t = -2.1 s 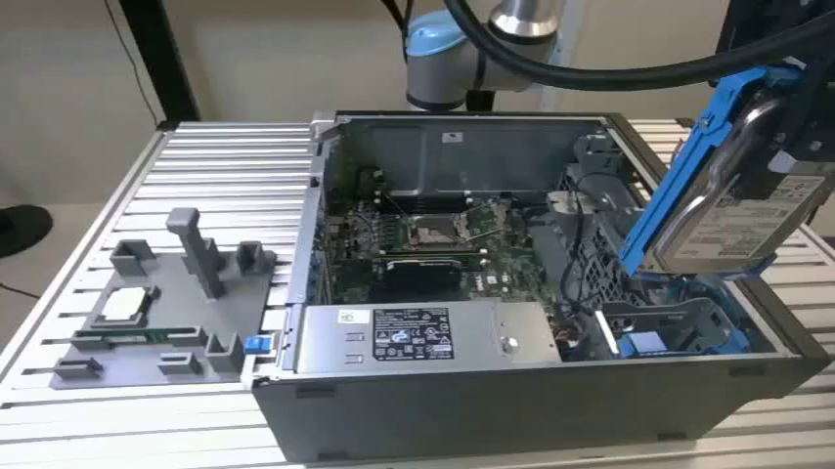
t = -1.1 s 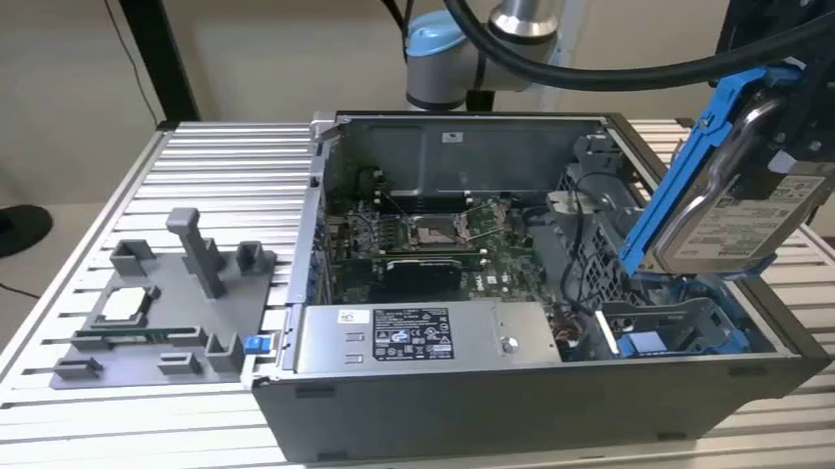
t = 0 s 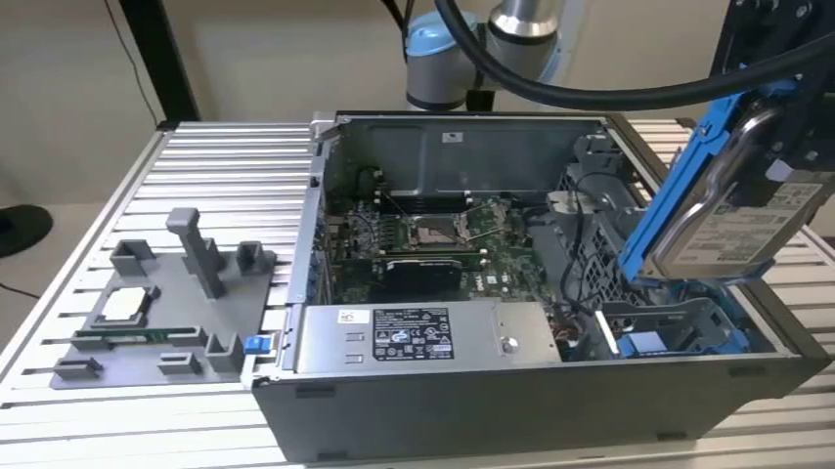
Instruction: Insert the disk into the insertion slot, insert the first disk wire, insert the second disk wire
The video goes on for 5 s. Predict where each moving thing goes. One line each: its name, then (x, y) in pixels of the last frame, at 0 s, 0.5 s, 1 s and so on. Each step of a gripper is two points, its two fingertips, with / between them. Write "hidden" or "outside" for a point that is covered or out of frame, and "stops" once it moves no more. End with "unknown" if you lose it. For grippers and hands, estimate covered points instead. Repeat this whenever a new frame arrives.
hard disk in blue caddy: (738, 186) (735, 193) (730, 204) (725, 214) (721, 223) (717, 232) (713, 241) (709, 248) (705, 254) (703, 258) (701, 261)
gripper: (729, 188)/(729, 188) (724, 198)/(724, 198) (722, 207)/(722, 207) (722, 217)/(722, 217) (722, 226)/(722, 226) (715, 235)/(715, 235) (710, 243)/(710, 243) (704, 251)/(704, 251) (699, 257)/(699, 257) stops

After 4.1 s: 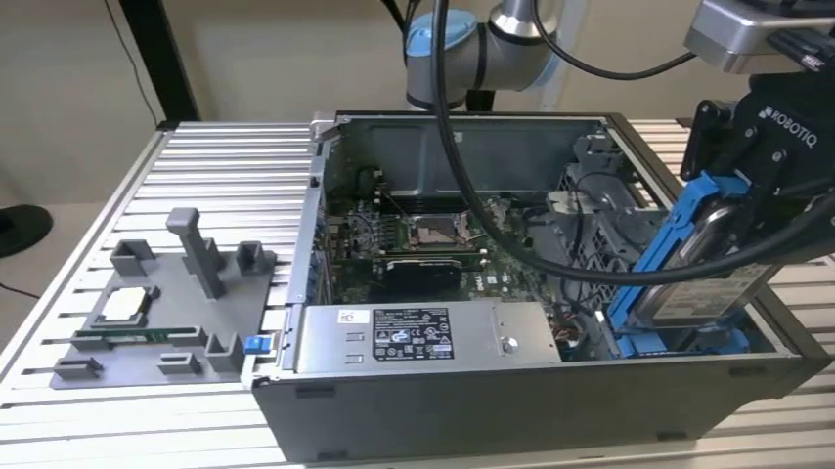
hard disk in blue caddy: (705, 255) (703, 258) (701, 261) (699, 265) (697, 267) (681, 296) (659, 334) stops
gripper: (698, 257)/(698, 257) (695, 256)/(695, 256) (695, 258)/(695, 258) (691, 263)/(691, 263) (688, 267)/(688, 267) (688, 268)/(688, 268) (669, 220)/(730, 301) (668, 220)/(730, 301) (669, 221)/(730, 302) stops

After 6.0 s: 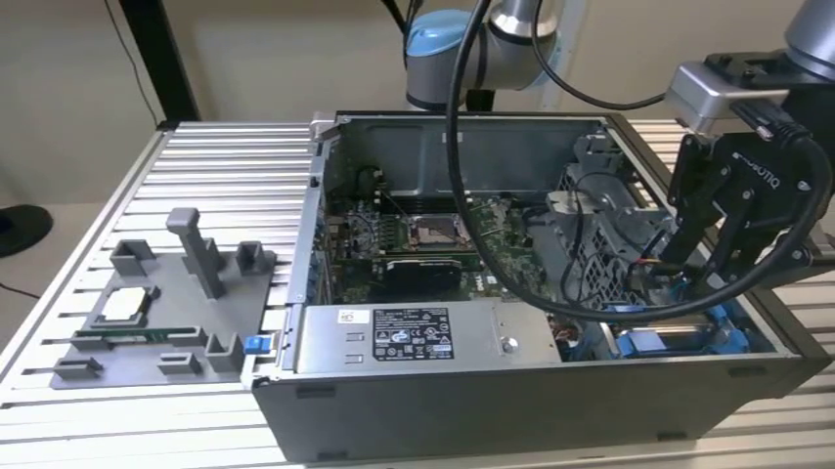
gripper: (664, 229)/(720, 307) (660, 227)/(714, 303) (657, 222)/(708, 297) (657, 221)/(707, 295) (654, 223)/(703, 297) stops

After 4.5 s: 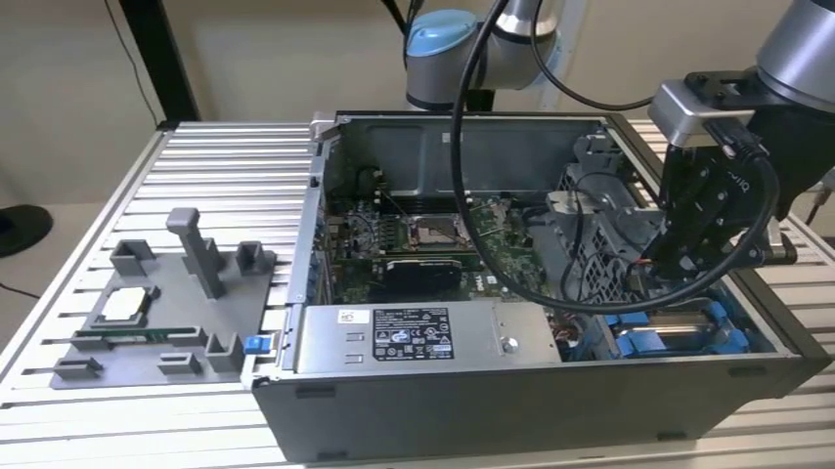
gripper: (651, 222)/(697, 295) (651, 221)/(697, 295) (663, 258)/(669, 269) (665, 264)/(665, 264) (665, 264)/(665, 264) (665, 264)/(665, 264) (666, 265)/(666, 265) (668, 269)/(668, 269) stops

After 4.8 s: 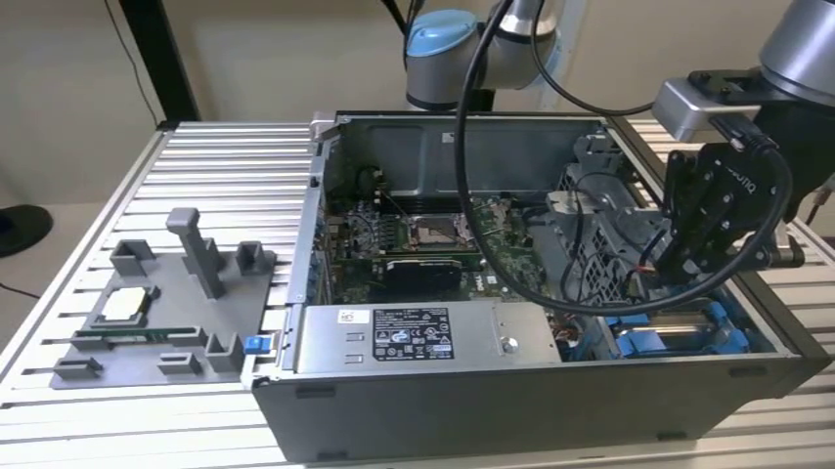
multicolored disk power cable with black connector: (656, 274) (658, 276) (659, 278) (660, 280) (660, 280) (665, 280) stops
gripper: (669, 273)/(669, 273) (673, 277)/(673, 277) (677, 282)/(677, 282) (677, 282)/(677, 282) (678, 282)/(678, 282) (686, 283)/(686, 283) (696, 286)/(696, 286) (698, 289)/(698, 289) (699, 289)/(699, 289) (699, 289)/(699, 289) (691, 289)/(691, 289)

